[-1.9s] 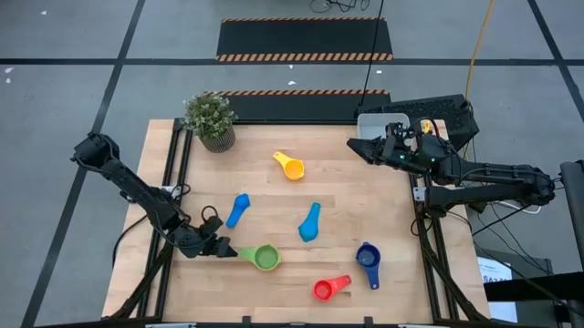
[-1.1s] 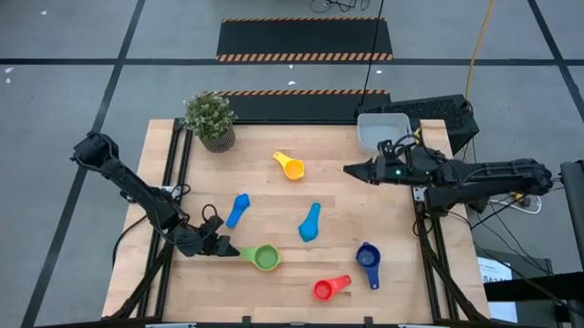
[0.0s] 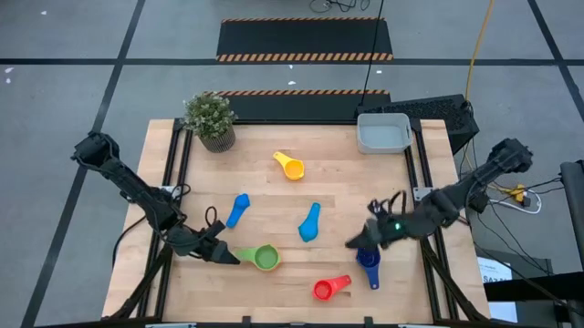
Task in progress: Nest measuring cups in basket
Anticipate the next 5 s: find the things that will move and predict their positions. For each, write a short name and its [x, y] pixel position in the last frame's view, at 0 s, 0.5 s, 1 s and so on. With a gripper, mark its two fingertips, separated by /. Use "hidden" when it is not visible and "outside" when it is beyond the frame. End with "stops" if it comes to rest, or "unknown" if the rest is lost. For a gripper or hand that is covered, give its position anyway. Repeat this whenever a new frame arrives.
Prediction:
robot's left gripper: [234, 263]/[239, 264] [234, 266]/[238, 269] [240, 261]/[243, 263] [247, 249]/[252, 252] [256, 259]/[263, 263] [276, 278]/[283, 285] [288, 276]/[296, 283] [294, 261]/[303, 269] [298, 250]/[308, 257] [298, 250]/[307, 257] [295, 258]/[304, 266]
robot's right gripper: [346, 246]/[349, 249] [369, 283]/[375, 284] [389, 288]/[394, 282] [393, 292]/[396, 285] [388, 293]/[392, 287] [388, 290]/[393, 282] [387, 286]/[392, 279] [382, 281]/[387, 274] [378, 280]/[382, 274] [372, 284]/[376, 277] [367, 283]/[367, 282]

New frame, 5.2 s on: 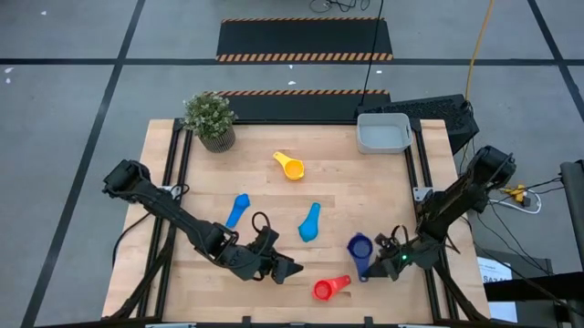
dark blue measuring cup: [360, 253] [363, 205] [381, 155] [381, 133] [368, 129] [355, 126] [354, 126] [353, 126] [353, 126] [347, 125] [343, 127]
robot's left gripper: [294, 260]/[303, 267] [307, 240]/[315, 246] [319, 177]/[320, 180] [324, 144]/[325, 149] [325, 139]/[328, 144] [326, 140]/[329, 146] [328, 144]/[329, 147] [328, 143]/[329, 146] [328, 144]/[328, 145] [328, 145]/[328, 145] [323, 148]/[324, 148]
robot's right gripper: [361, 276]/[361, 275] [354, 223]/[354, 223] [368, 159]/[368, 159] [356, 139]/[356, 139] [332, 144]/[332, 144] [330, 140]/[330, 140] [329, 142]/[329, 142] [329, 142]/[329, 142] [329, 141]/[329, 141] [334, 140]/[334, 138] [352, 144]/[352, 139]

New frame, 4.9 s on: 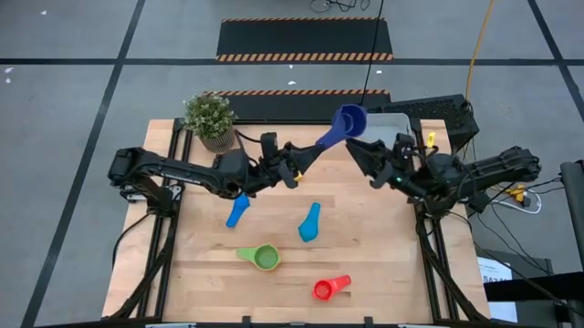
dark blue measuring cup: [345, 124] [335, 138] [322, 190] [300, 261] [269, 258] [266, 258] [264, 258] [261, 258] [262, 253] [264, 254] [266, 257]
robot's left gripper: [325, 146]/[325, 146] [312, 158]/[312, 158] [293, 206]/[293, 206] [270, 268]/[270, 268] [244, 261]/[244, 262] [243, 255]/[243, 255] [245, 252]/[245, 252] [242, 255]/[242, 255] [244, 250]/[244, 250] [243, 254]/[243, 254] [247, 256]/[247, 256]
robot's right gripper: [349, 141]/[349, 137] [362, 155]/[362, 148] [376, 155]/[376, 148] [378, 155]/[378, 148] [375, 166]/[374, 159] [376, 177]/[374, 169] stops

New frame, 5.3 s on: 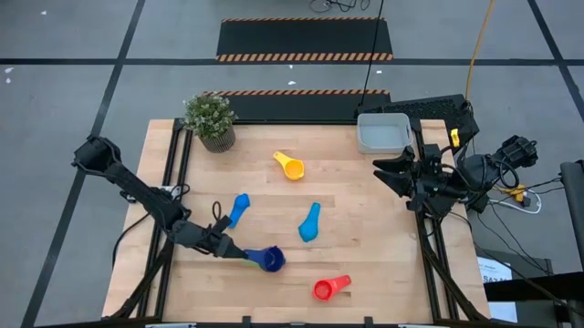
robot's left gripper: [248, 257]/[248, 257] [245, 260]/[247, 260] [239, 269]/[242, 269] [229, 278]/[233, 277] [221, 274]/[224, 272] [235, 252]/[236, 254] [249, 241]/[249, 252] [250, 246]/[252, 264] [249, 248]/[251, 267] [244, 250]/[246, 272] [245, 254]/[248, 271]
robot's right gripper: [376, 174]/[375, 165] [376, 174]/[375, 165] [375, 176]/[374, 167] [374, 179]/[373, 169] [373, 182]/[372, 173] [372, 181]/[372, 171] [371, 178]/[372, 169] [373, 163]/[375, 156] stops

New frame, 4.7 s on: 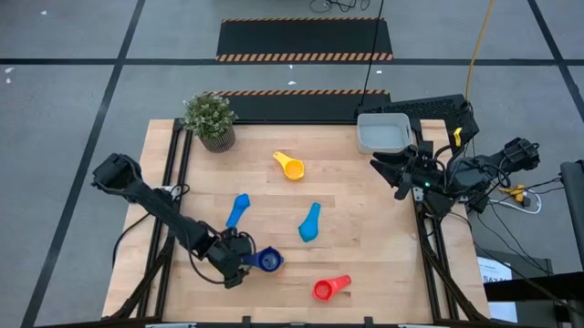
robot's left gripper: [246, 252]/[248, 273] [245, 256]/[248, 270] [248, 263]/[250, 269] [245, 259]/[250, 275] [228, 263]/[234, 277] [212, 267]/[218, 276] [203, 258]/[204, 263] [191, 242]/[191, 244] [195, 261]/[195, 262] [202, 258]/[202, 259] [202, 246]/[203, 249]
robot's right gripper: [372, 162]/[375, 156] [372, 163]/[375, 156] [372, 160]/[375, 153] [372, 161]/[375, 154] [367, 188]/[368, 180] [360, 197]/[362, 189] [341, 185]/[346, 178] [320, 201]/[324, 190] [324, 245]/[326, 233] [324, 254]/[326, 242] [318, 247]/[322, 234]

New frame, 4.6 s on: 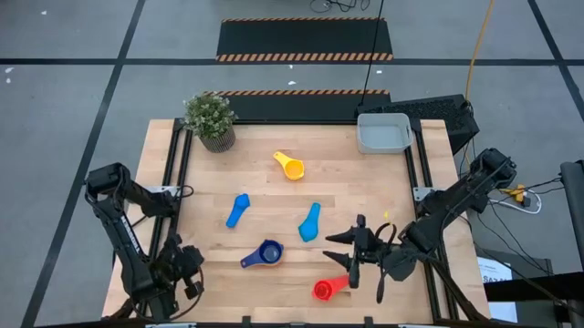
robot's left gripper: [203, 258]/[204, 258] [202, 241]/[204, 244] [223, 217]/[225, 220] [236, 184]/[238, 187] [247, 171]/[248, 174] [258, 160]/[259, 164] [264, 163]/[265, 166] stops
robot's right gripper: [324, 252]/[326, 239] [315, 244]/[319, 231] [314, 227]/[317, 215] [314, 200]/[317, 189] [309, 184]/[311, 173] [307, 177]/[308, 167] [302, 182]/[302, 173] [303, 176]/[302, 170] [301, 177]/[299, 172] stops

